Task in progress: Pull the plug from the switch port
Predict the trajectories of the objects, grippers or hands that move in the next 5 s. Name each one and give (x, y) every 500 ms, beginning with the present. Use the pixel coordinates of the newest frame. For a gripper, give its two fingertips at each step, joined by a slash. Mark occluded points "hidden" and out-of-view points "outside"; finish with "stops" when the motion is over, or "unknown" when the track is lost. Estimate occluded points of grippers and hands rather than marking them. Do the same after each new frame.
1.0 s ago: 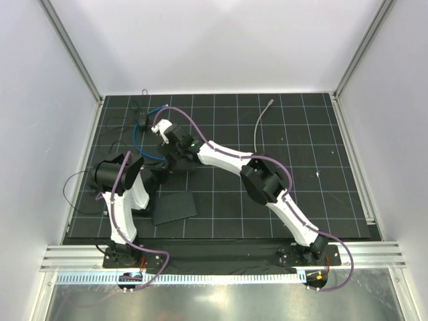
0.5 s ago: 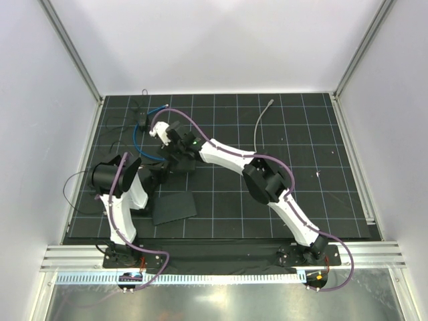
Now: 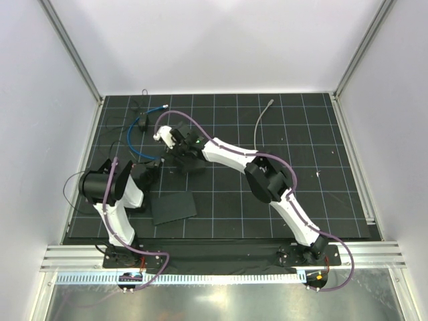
blue ethernet cable: (139, 132) (149, 118) (158, 120) (159, 116) (165, 116) (163, 116) (161, 114) (172, 126) (176, 142) (181, 143) (184, 143)
black power adapter: (143, 122) (143, 122) hidden hidden (158, 126) stops
left gripper: (161, 160)/(158, 157) (162, 138)/(162, 134) (167, 124)/(167, 121) (166, 126)/(166, 122) (169, 133)/(169, 130) (170, 137)/(170, 133) (166, 142)/(166, 139) (170, 145)/(170, 142) (174, 151)/(174, 147) (176, 155)/(176, 151) (176, 157)/(176, 153)
right gripper: (178, 162)/(187, 156) (188, 158)/(185, 142) (194, 149)/(187, 140) (180, 131)/(169, 123) (175, 132)/(167, 124) (168, 120)/(162, 110) (169, 104)/(161, 91) (180, 108)/(172, 100) (204, 126)/(197, 116) (201, 138)/(190, 120) (183, 133)/(173, 120)

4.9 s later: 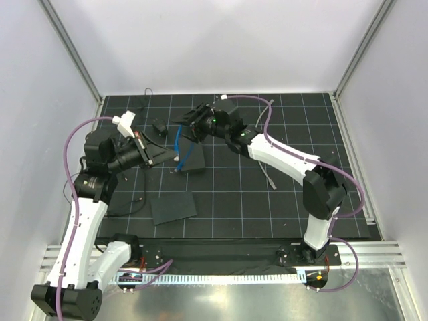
blue ethernet cable: (183, 145) (187, 131) (270, 101) (257, 131) (254, 141) (253, 144) stops
small black network switch: (191, 154) (191, 154) (191, 154) (191, 154) (191, 154) (191, 154) (191, 154) (191, 154) (189, 153) (183, 155) (180, 155)
left gripper: (177, 156)/(177, 153) (172, 157)/(171, 153) (161, 160)/(161, 156) (166, 159)/(165, 156) (169, 160)/(168, 157) (166, 166)/(167, 163) (161, 172)/(167, 165) (163, 175)/(175, 165) (169, 176)/(183, 168) (176, 175)/(191, 165) (179, 168)/(189, 160)
right gripper: (183, 135)/(173, 121) (181, 120)/(172, 115) (253, 123)/(247, 112) (245, 143)/(240, 136) (244, 158)/(238, 153) (239, 149)/(232, 144) (226, 146)/(220, 143) (215, 145)/(210, 142) (206, 147)/(201, 144) (195, 150)/(189, 146) (211, 148)/(204, 145)

